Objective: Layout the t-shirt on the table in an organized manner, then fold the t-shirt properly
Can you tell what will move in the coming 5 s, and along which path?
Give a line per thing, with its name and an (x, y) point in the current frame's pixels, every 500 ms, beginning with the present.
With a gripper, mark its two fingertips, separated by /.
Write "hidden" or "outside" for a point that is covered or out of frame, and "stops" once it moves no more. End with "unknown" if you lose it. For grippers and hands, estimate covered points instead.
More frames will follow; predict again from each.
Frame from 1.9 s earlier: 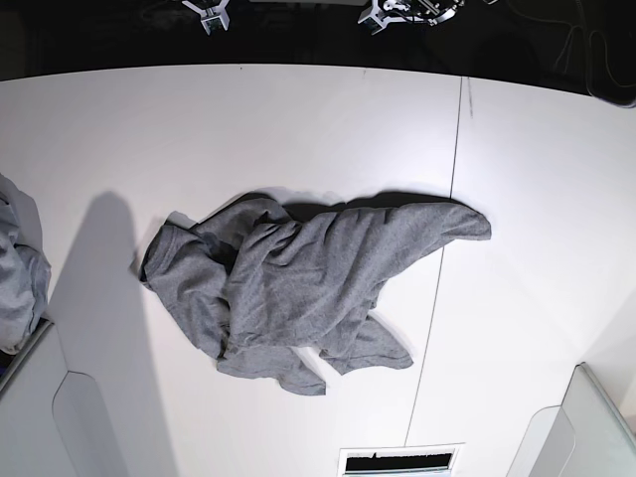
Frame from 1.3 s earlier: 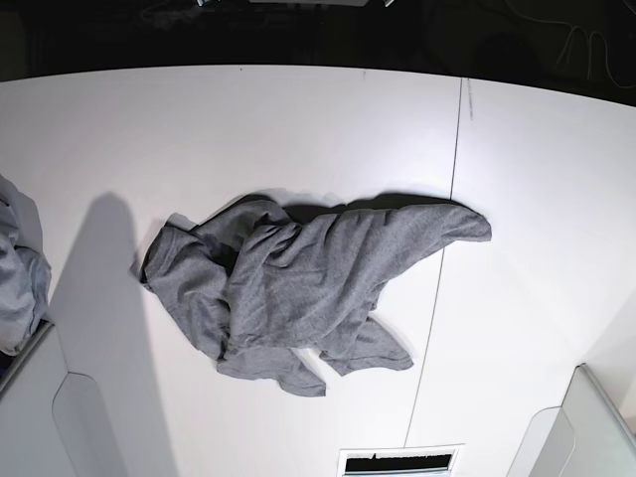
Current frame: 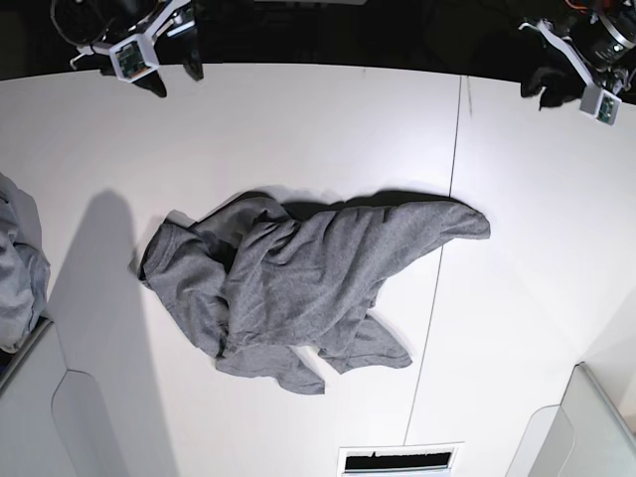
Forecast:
grey t-shirt: (295, 282) (295, 282) (289, 284) (287, 284) (296, 284) (307, 278) (304, 244) (302, 229) (302, 229) (302, 229) (314, 234)
robot's left gripper: (533, 104)/(511, 93) (491, 231)/(461, 211) (432, 268)/(403, 247) (423, 243)/(397, 227) (480, 284)/(477, 284) (561, 338)/(559, 337) (527, 278)/(509, 269) (514, 253)/(495, 244) (411, 248)/(386, 223) (341, 256)/(320, 220) (328, 248)/(309, 216)
robot's right gripper: (198, 69)/(167, 83) (138, 216)/(109, 217) (185, 262)/(147, 257) (184, 260)/(175, 259) (159, 289)/(157, 289) (71, 290)/(69, 289) (63, 250)/(32, 238) (147, 183)/(118, 174) (171, 224)/(145, 212) (176, 235)/(150, 223) (180, 233)/(154, 222)

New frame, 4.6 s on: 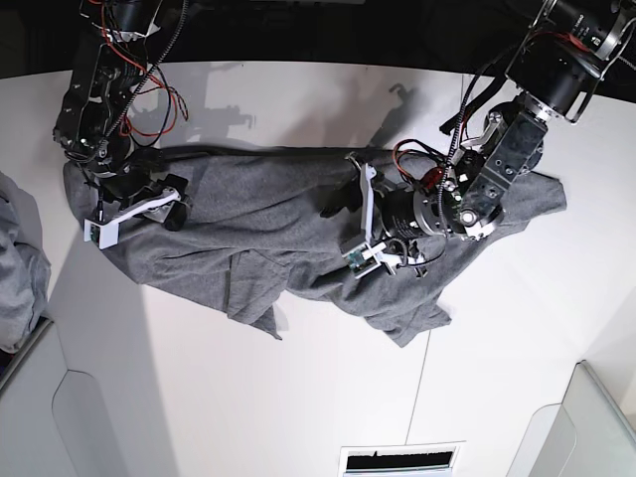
grey t-shirt: (302, 229) (317, 235) (333, 241) (337, 241) (338, 239) (340, 236) (334, 236) (328, 236) (304, 262) (351, 307) (352, 301)
robot's left gripper: (336, 249)/(314, 215) (327, 237)/(312, 211) (347, 292)/(345, 288) (353, 314)/(341, 291) (353, 269)/(332, 230) (463, 305)/(433, 288) (432, 247)/(423, 243) (491, 262)/(490, 261) (530, 334)/(528, 334) outside (615, 378)/(614, 378)
robot's right gripper: (178, 234)/(152, 222) (180, 233)/(154, 222) (180, 234)/(154, 223) (174, 255)/(147, 245) (114, 259)/(88, 247) (161, 249)/(134, 242) (171, 246)/(167, 245) (111, 260)/(109, 259) (88, 278)/(86, 278) (54, 335)/(52, 335) (51, 338)/(49, 338)

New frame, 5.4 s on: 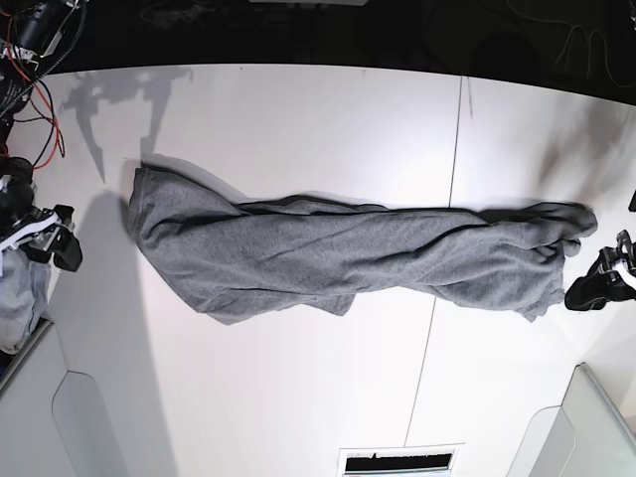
grey t-shirt: (343, 252) (343, 252) (343, 252) (343, 252) (343, 252) (348, 251) (352, 235) (349, 230) stops
robot's left gripper: (577, 308)/(564, 307) (482, 289)/(469, 285) (299, 282)/(282, 261) (241, 258)/(226, 236) (267, 257)/(252, 235) (262, 254)/(247, 232) (274, 261)/(258, 240) (302, 239)/(287, 219) (289, 164)/(275, 143) (252, 120)/(238, 100) (262, 114)/(248, 95)
robot's right gripper: (73, 277)/(48, 269) (96, 189)/(73, 181) (176, 187)/(152, 181) (178, 183)/(178, 183) (151, 200)/(142, 198) (178, 218)/(158, 212) (198, 162)/(197, 161) (153, 270)/(125, 265) (169, 262)/(144, 256) (190, 258)/(190, 258) (168, 283)/(143, 281)

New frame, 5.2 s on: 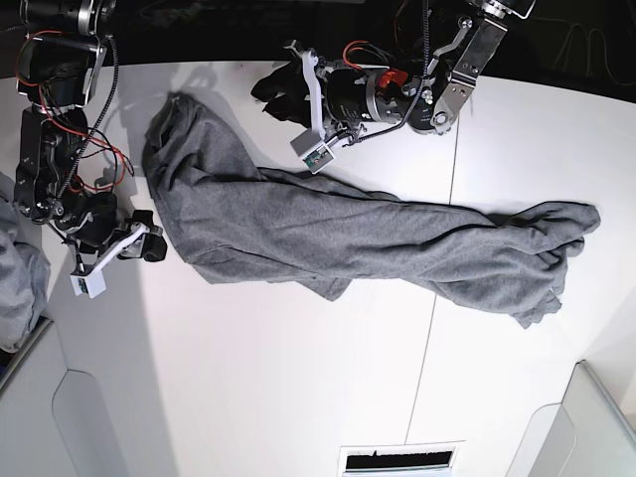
grey t-shirt: (348, 230) (345, 235) (335, 252) (325, 269) (339, 273) (356, 276) (370, 278) (370, 280) (346, 263) (338, 254) (354, 253)
robot's left gripper: (261, 108)/(247, 89) (261, 104)/(247, 85) (263, 103)/(249, 84) (265, 104)/(248, 81) (273, 136)/(251, 108) (252, 220)/(224, 193) (233, 237)/(203, 216) (236, 263)/(235, 262) (199, 130)/(198, 128) (277, 105)/(277, 103) (369, 173)/(369, 171)
robot's right gripper: (164, 265)/(140, 262) (190, 251)/(174, 250) (193, 314)/(192, 314) (205, 423)/(204, 423) (319, 474)/(317, 475) (309, 475)/outside (307, 472)/(306, 473) (307, 472)/(306, 473) (279, 470)/(277, 471) (226, 469)/(225, 470) (202, 453)/(201, 453)

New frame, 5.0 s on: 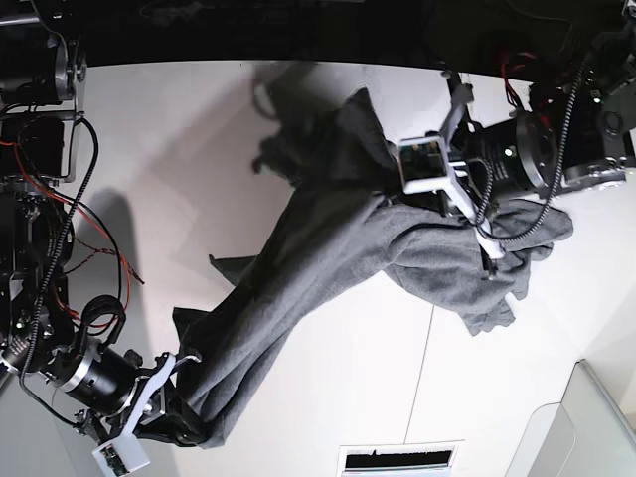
grey t-shirt: (356, 253) (334, 241) (320, 235) (306, 222) (300, 217) (301, 216) (307, 214) (318, 211) (316, 211) (318, 210) (343, 207)
robot's left gripper: (377, 184)/(376, 182) (296, 193)/(295, 191) (221, 157)/(220, 155) (206, 184)/(190, 144) (261, 224)/(240, 187) (299, 219)/(278, 185) (303, 216)/(282, 183) (323, 211)/(303, 179) (351, 224)/(330, 196) (340, 258)/(317, 238) (421, 265)/(399, 249)
robot's right gripper: (201, 452)/(200, 453) (186, 409)/(185, 409) (134, 401)/(133, 401) (133, 385)/(108, 384) (118, 296)/(100, 290) (169, 219)/(150, 213) (229, 225)/(210, 219) (261, 237)/(237, 238) (154, 261)/(154, 261) (178, 269)/(178, 269) (160, 255)/(160, 255)

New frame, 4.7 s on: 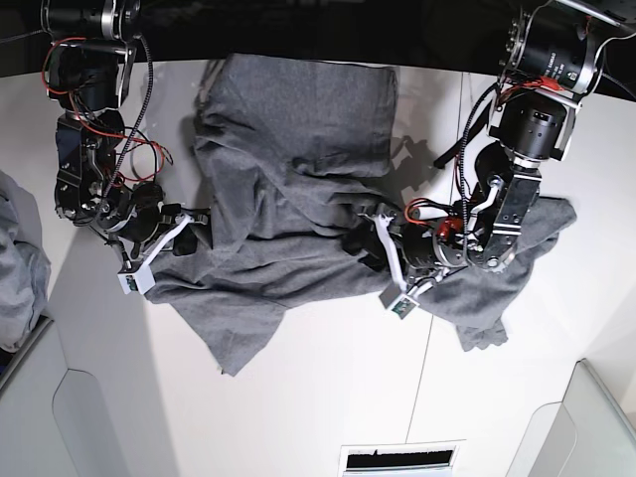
grey t-shirt: (324, 209) (356, 207) (356, 207) (333, 209) (297, 212) (225, 217) (221, 219) (221, 219) (221, 228) (231, 237) (227, 239)
robot's left gripper: (363, 262)/(340, 245) (416, 258)/(394, 242) (408, 281)/(388, 258) (421, 222)/(404, 202) (417, 208)/(401, 189) (429, 221)/(412, 202) (448, 248)/(428, 228) (424, 223)/(415, 211) (420, 304)/(419, 303) (422, 388)/(421, 386) (415, 411)/(409, 406)
robot's right gripper: (193, 258)/(192, 258) (137, 267)/(136, 267) (200, 297)/(200, 297) (285, 219)/(285, 219) (193, 224)/(193, 224) (136, 293)/(136, 293) (263, 267)/(262, 267) (273, 253)/(273, 253) (276, 193)/(276, 193) (288, 168)/(287, 168) (248, 153)/(248, 153)

